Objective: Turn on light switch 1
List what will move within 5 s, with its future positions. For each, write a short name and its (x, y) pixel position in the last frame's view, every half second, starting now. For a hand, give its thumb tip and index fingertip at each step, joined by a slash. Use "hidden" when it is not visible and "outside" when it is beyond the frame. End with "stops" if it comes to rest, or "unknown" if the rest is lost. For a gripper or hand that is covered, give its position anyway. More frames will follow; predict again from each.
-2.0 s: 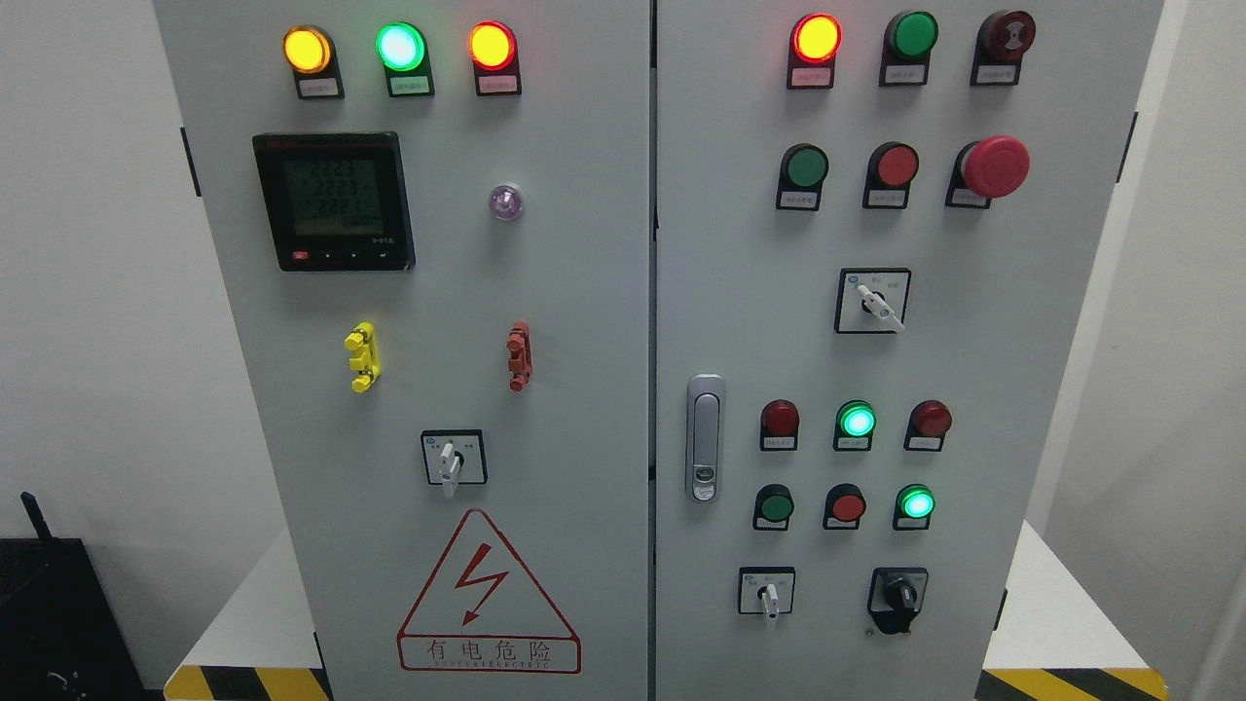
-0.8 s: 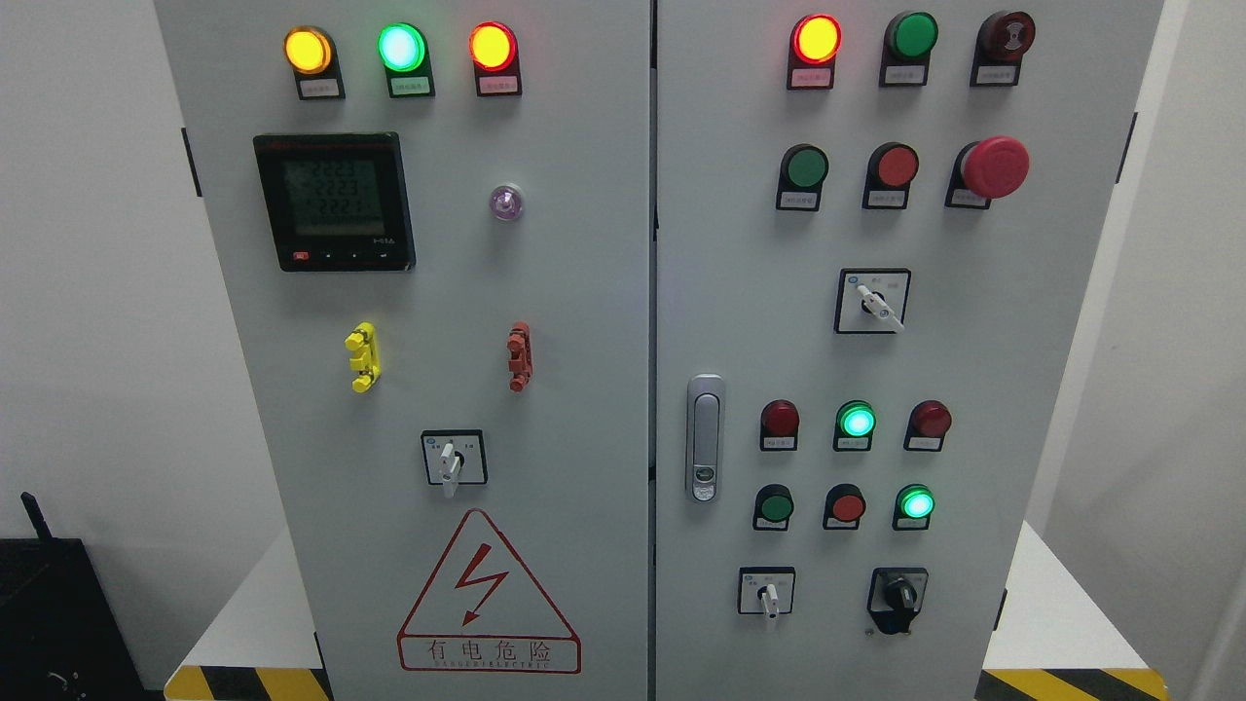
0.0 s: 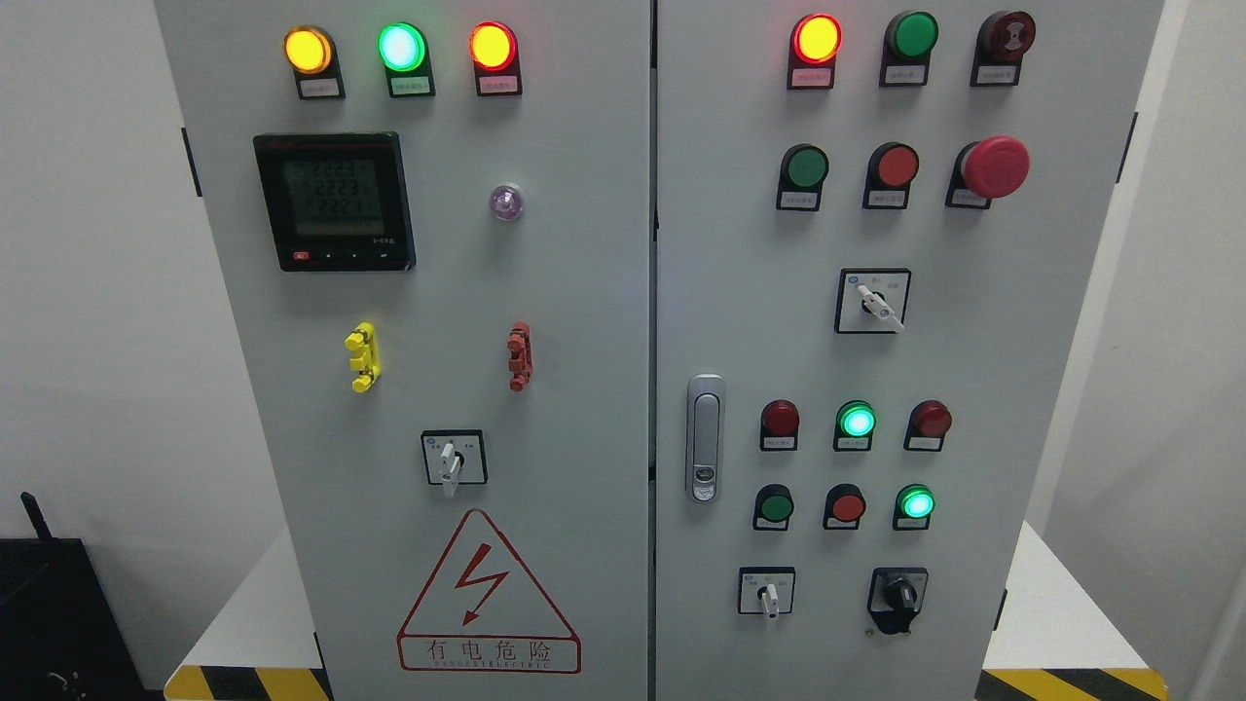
grey five-fingered robot hand: outside outside outside outside outside (436, 650)/(411, 637) (451, 604)/(418, 592) (457, 567)/(424, 559) (459, 530)/(426, 526) (461, 507)/(428, 505) (466, 499)/(431, 495)

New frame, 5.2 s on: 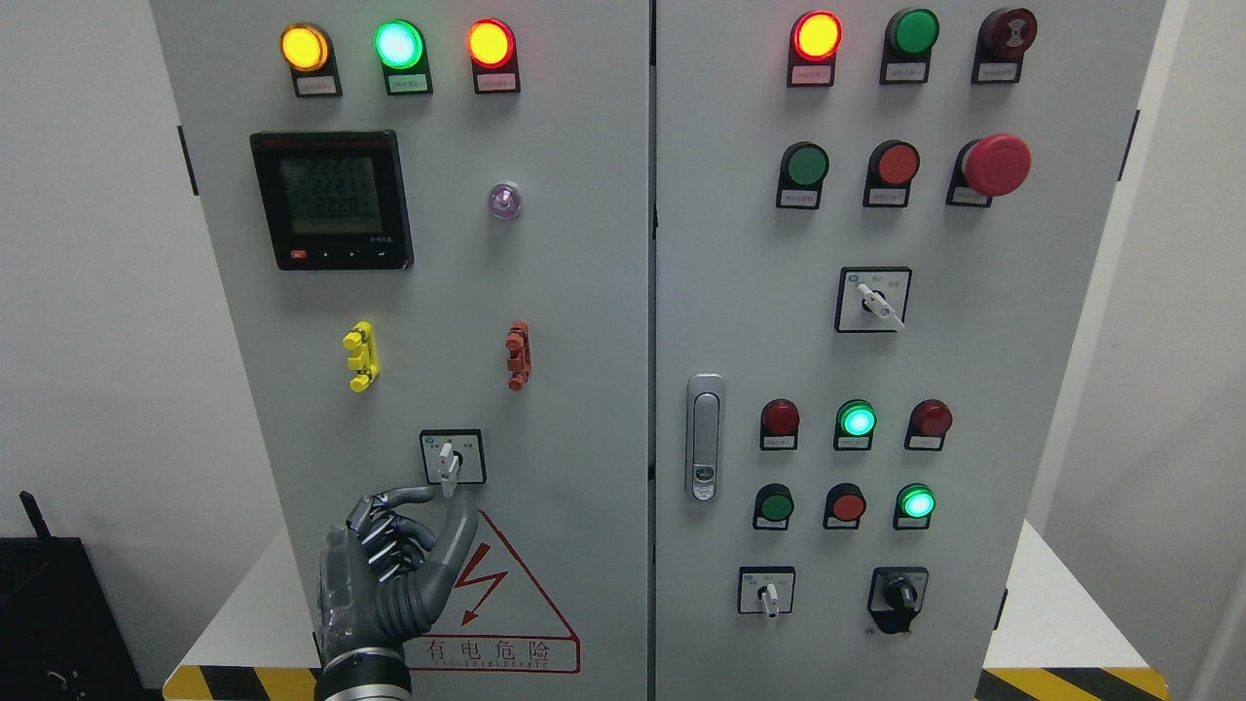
grey five-fingered robot hand: (469, 497)/(432, 493) (472, 488)/(438, 488) (473, 480)/(440, 484) (472, 476)/(440, 482) (471, 474)/(440, 481) (471, 471)/(440, 479) (471, 468)/(440, 479) (470, 465)/(440, 479) stops

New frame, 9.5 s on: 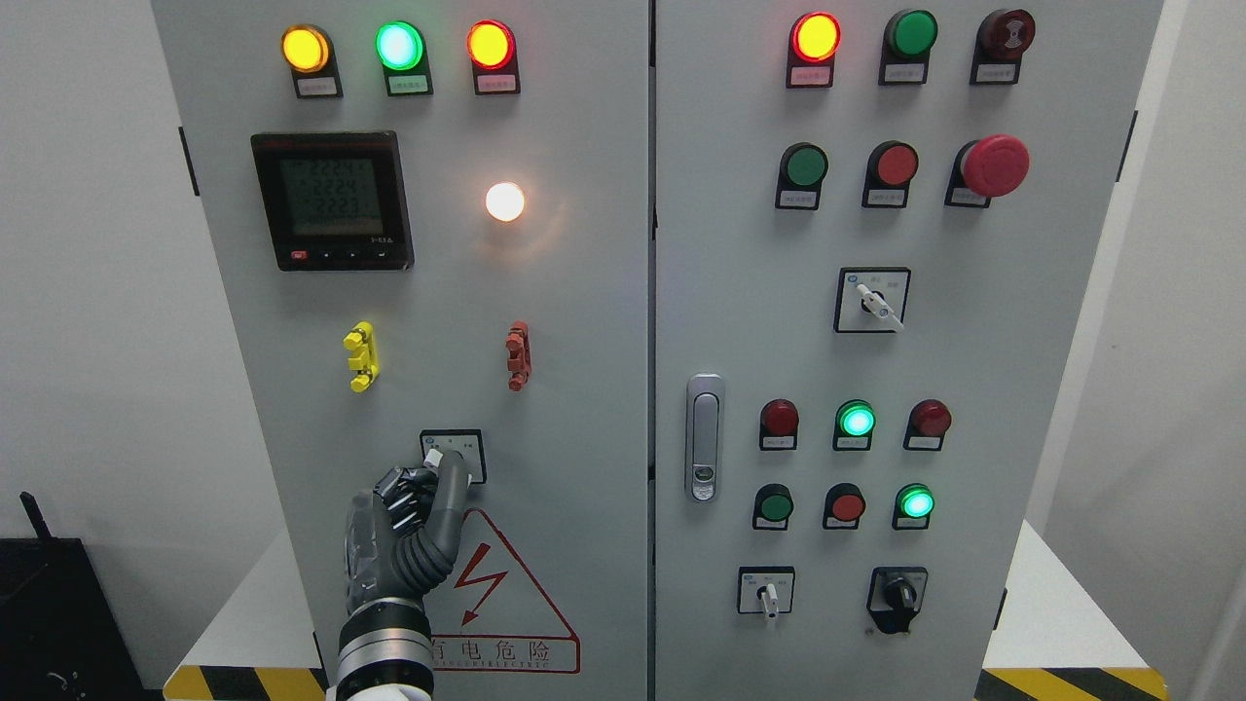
grey five-fingered robot hand: (454, 452)/(438, 475) (454, 451)/(438, 475) (454, 450)/(438, 475) (454, 448)/(437, 474) (454, 447)/(436, 475) (455, 470)/(435, 496) (453, 526)/(432, 546) (452, 573)/(430, 586) outside outside outside

